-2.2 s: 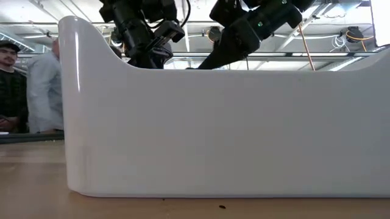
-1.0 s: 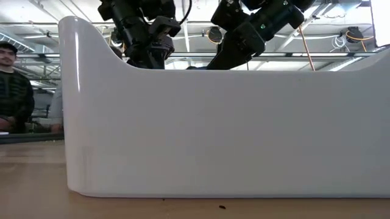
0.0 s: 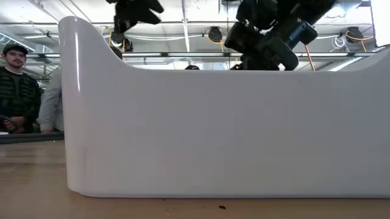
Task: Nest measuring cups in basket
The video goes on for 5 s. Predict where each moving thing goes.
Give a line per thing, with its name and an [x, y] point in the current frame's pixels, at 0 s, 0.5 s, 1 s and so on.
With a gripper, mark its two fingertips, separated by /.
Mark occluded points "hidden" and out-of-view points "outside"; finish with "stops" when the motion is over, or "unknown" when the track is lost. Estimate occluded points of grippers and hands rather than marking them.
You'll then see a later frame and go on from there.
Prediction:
yellow measuring cup: hidden hidden hidden hidden hidden hidden [60, 68] [156, 57] [190, 71] hidden hidden
robot's left gripper: [162, 14]/[164, 3] [159, 12]/[159, 1] [36, 23]/[26, 7] outside outside outside [45, 59]/[46, 58] [146, 60]/[146, 60] [182, 78]/[183, 78] [185, 95]/[186, 95] [184, 98]/[188, 94]
robot's right gripper: [228, 99]/[224, 100] [230, 99]/[222, 101] [254, 44]/[246, 52] [261, 43]/[254, 51] [260, 43]/[254, 51] [260, 44]/[254, 52] [259, 46]/[254, 53] [256, 52]/[253, 58] [255, 56]/[254, 62] stops

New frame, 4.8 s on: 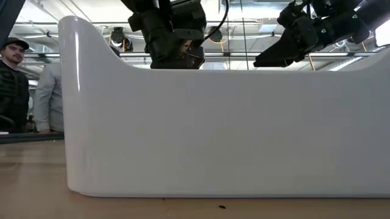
robot's left gripper: [185, 97]/[187, 94] [177, 69]/[180, 64] [154, 5]/outside [137, 9]/[138, 2] [136, 13]/[136, 7] [135, 13]/[136, 7] [135, 14]/[136, 7] [135, 14]/[136, 7] [135, 13]/[136, 7] [133, 17]/[134, 10] [133, 17]/[134, 11]
robot's right gripper: [256, 58]/[254, 63] [255, 53]/[251, 59] [255, 68]/[243, 77] [243, 98]/[232, 104] [238, 119]/[227, 124] [237, 124]/[227, 126] [235, 125]/[227, 125] [235, 124]/[227, 125] [237, 130]/[228, 130] [234, 134]/[228, 134] [233, 134]/[228, 134]

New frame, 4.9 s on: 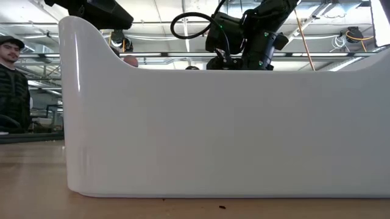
white plastic basket: [223, 128] [223, 128] [223, 128] [223, 128] [223, 128] [223, 128] [230, 119] [247, 121] [251, 122] stops
yellow measuring cup: hidden hidden hidden [208, 44] hidden [219, 9] [220, 49] hidden hidden hidden hidden
nested purple, pink and green measuring cups: hidden hidden hidden [203, 53] [203, 24] [205, 27] [209, 70] hidden hidden hidden hidden
robot's left gripper: [133, 17]/[134, 10] [133, 18]/[133, 12] [133, 18]/[133, 12] [133, 18]/[134, 12] [133, 19]/[134, 12] [133, 19]/[134, 12] [132, 20]/[133, 14] [132, 21]/[133, 15] [131, 21]/[132, 14] outside [104, 10]/[104, 10]
robot's right gripper: [233, 134]/[228, 134] [230, 128]/[225, 127] [231, 114]/[226, 115] [246, 73]/[241, 78] [276, 39]/[266, 53] [277, 37]/[265, 53] [276, 87]/[264, 97] [290, 97]/[270, 109] [257, 28]/[244, 44] outside outside

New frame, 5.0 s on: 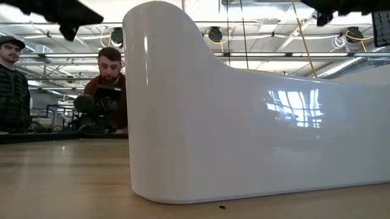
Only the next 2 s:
robot's left gripper: [104, 10]/[104, 10] [99, 49]/[99, 49] [97, 58]/[97, 57] stops
robot's right gripper: outside [297, 37]/[297, 37] [296, 53]/[296, 53] stops

